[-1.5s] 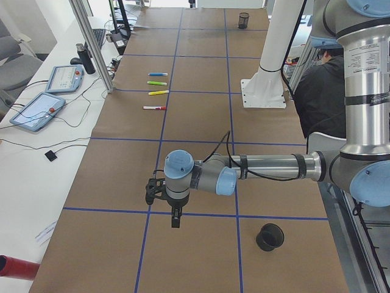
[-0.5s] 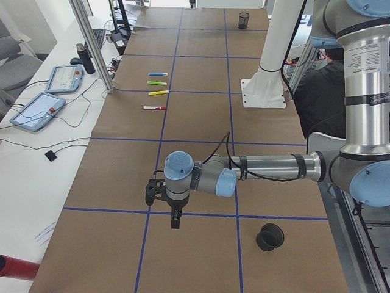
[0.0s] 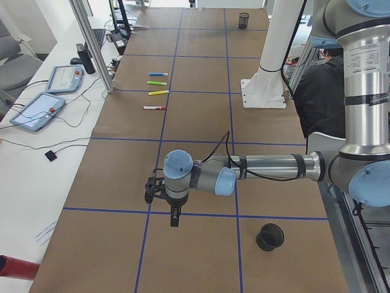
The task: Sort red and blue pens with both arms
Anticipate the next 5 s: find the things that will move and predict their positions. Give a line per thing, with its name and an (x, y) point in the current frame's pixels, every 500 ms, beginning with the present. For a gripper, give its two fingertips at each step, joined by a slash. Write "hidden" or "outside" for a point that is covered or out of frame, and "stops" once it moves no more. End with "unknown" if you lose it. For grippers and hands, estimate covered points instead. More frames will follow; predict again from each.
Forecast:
robot's left gripper: (175, 223)/(178, 201) (174, 222)/(176, 200) (173, 221)/(176, 200) (173, 221)/(176, 199) (170, 218)/(173, 196) (145, 179)/(150, 161) (150, 132)/(151, 119) (152, 115)/(152, 104) (159, 110)/(159, 100) (161, 112)/(161, 103) (162, 111)/(162, 106)
robot's right gripper: (192, 6)/(194, 2) (191, 6)/(193, 2) (191, 5)/(193, 1) (190, 5)/(191, 1) (189, 6)/(191, 1) (177, 12)/(178, 7) (165, 24)/(167, 19) (161, 39)/(165, 33) (162, 46)/(165, 40) stops

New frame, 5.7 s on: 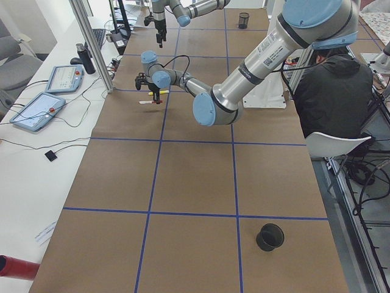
red-capped white marker: (151, 102) (145, 98) (142, 101) (142, 101) (142, 101) (143, 101) (143, 101) (143, 109) (145, 130) (152, 169) (158, 209)
blue marker: hidden hidden hidden hidden hidden hidden hidden hidden (159, 39) (168, 24) (177, 10)
robot's left gripper: (158, 104)/(158, 102) (153, 101)/(153, 99) (151, 104)/(151, 102) (150, 103)/(151, 101) (150, 103)/(150, 101) (150, 103)/(151, 101) (152, 103)/(152, 101) (151, 109)/(152, 107) (147, 125)/(148, 123) (137, 159)/(139, 157) (168, 214)/(169, 210)
robot's right gripper: (162, 46)/(165, 40) (162, 58)/(164, 51) (161, 72)/(163, 64) (164, 76)/(165, 68) (165, 76)/(166, 70) (166, 76)/(166, 72) (165, 74)/(165, 73) (161, 59)/(162, 58) (164, 35)/(164, 33) (172, 18)/(171, 16) (185, 6)/(184, 5)

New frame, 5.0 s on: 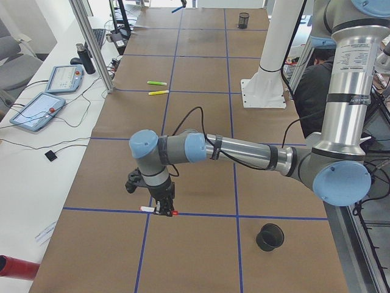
red-capped white marker: (158, 211) (202, 220) (246, 229) hidden hidden hidden hidden (271, 236) stops
blue marker: (178, 9) (184, 7) (191, 4) (192, 4) (193, 4) (194, 4) (197, 3) (203, 3) (217, 4) (230, 5) (238, 4)
robot's left gripper: (170, 216)/(172, 212) (217, 233)/(217, 229) (257, 226)/(254, 222) (288, 216)/(284, 213) (291, 211)/(287, 208) (288, 214)/(284, 212) (290, 221)/(277, 213) (267, 225)/(248, 208) (227, 211)/(213, 189) (208, 189)/(199, 166) (200, 184)/(192, 160)
robot's right gripper: (185, 6)/(184, 4) (196, 1)/outside (199, 1)/outside (200, 1)/outside (200, 1)/outside (200, 1)/outside (202, 1)/outside (210, 0)/outside (223, 1)/outside (236, 0)/outside outside

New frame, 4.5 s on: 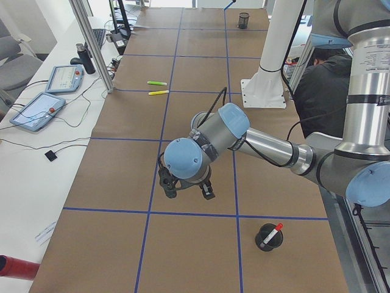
blue marker: (230, 5) (238, 4) (244, 4) (246, 6) (245, 12) (243, 19) stops
robot's left gripper: (209, 190)/(199, 166) (200, 184)/(192, 160) (199, 179)/(192, 155) (199, 174)/(192, 150) (199, 173)/(193, 149) (198, 172)/(192, 148) (186, 175)/(185, 151) (170, 178)/(175, 158) (156, 200)/(164, 180) (160, 202)/(166, 182) (164, 201)/(169, 180)
robot's right gripper: (236, 0)/outside outside outside outside outside outside (224, 1)/outside (199, 2)/outside (188, 4)/outside stops

